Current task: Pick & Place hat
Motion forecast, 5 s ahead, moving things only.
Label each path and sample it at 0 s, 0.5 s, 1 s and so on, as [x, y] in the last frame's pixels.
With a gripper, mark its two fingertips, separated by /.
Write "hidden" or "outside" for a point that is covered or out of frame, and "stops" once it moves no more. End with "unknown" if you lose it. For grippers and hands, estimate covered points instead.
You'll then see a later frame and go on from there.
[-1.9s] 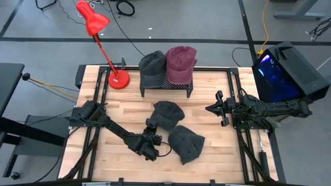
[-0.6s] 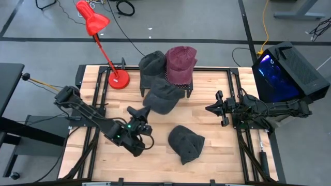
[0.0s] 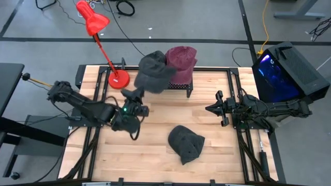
dark gray baseball cap: [155, 78] [148, 63] [148, 61] [150, 61] [151, 62] [150, 61] [151, 61] [152, 64] [152, 65] [153, 67] [153, 68]
robot's left gripper: [144, 86]/[144, 87] [141, 72]/[141, 72] [142, 69]/[143, 70] [145, 70]/[145, 71] [147, 71]/[147, 71] [146, 70]/[146, 71] [148, 70]/[148, 71] [152, 73]/[152, 74] [154, 74]/[156, 77] [156, 75]/[160, 82] [155, 74]/[159, 81]

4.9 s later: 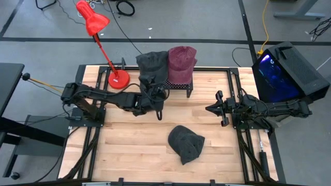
robot's left gripper: [157, 74]/[161, 82] [147, 69]/[153, 77] [160, 68]/[161, 70] [167, 66]/[167, 67] [165, 72]/[165, 72] [161, 78]/[161, 78] [158, 80]/[158, 80] [161, 84]/[161, 84] [168, 110]/[168, 110] [171, 121]/[171, 122] [168, 122]/[170, 129]

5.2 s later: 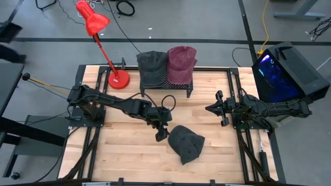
robot's left gripper: [168, 126]/[170, 134] [168, 129]/[171, 137] [167, 128]/[172, 134] [171, 132]/[175, 137] [172, 132]/[175, 136] [173, 134]/[174, 136] [173, 135]/[173, 135] [174, 134]/[174, 134] [175, 133]/[178, 137] stops

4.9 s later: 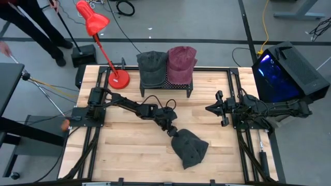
dark gray baseball cap: [189, 148] [190, 149] [192, 151] [193, 151] [193, 151] [191, 145] [190, 131] [186, 113] [177, 85] [165, 63] [154, 53]
robot's left gripper: [175, 132]/[179, 137] [177, 135]/[181, 139] [181, 136]/[184, 140] [183, 138]/[183, 139] [183, 139]/[183, 139] [182, 134]/[182, 135] [176, 124]/[176, 124] [173, 109]/[173, 109] [163, 89]/[164, 89] [155, 70]/[156, 70] [143, 62]/[144, 62]

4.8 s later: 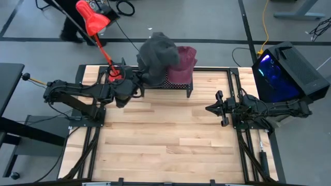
dark gray baseball cap: [158, 55] [150, 51] [148, 51] [149, 51] [150, 52] [152, 54] [151, 54] [153, 55] [154, 57] [154, 61] [154, 62]
robot's left gripper: [149, 65]/[149, 65] [139, 60]/[140, 60] [144, 61]/[144, 61] [145, 62]/[145, 62] [145, 61]/[145, 61] [149, 63]/[149, 62] [148, 61]/[148, 60] [148, 62]/[148, 62] [150, 63]/[151, 62] [151, 64]/[153, 61] [150, 67]/[154, 65]

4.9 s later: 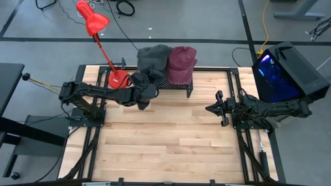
robot's left gripper: [150, 66]/[153, 64] [152, 69]/[155, 67] [156, 71]/[160, 71] [173, 78]/[173, 78] [178, 87]/[178, 87] [179, 91]/[179, 91] [165, 99]/[165, 99] [147, 105]/[147, 105] [139, 108]/[139, 108] [135, 109]/[135, 109] [132, 110]/[132, 110]

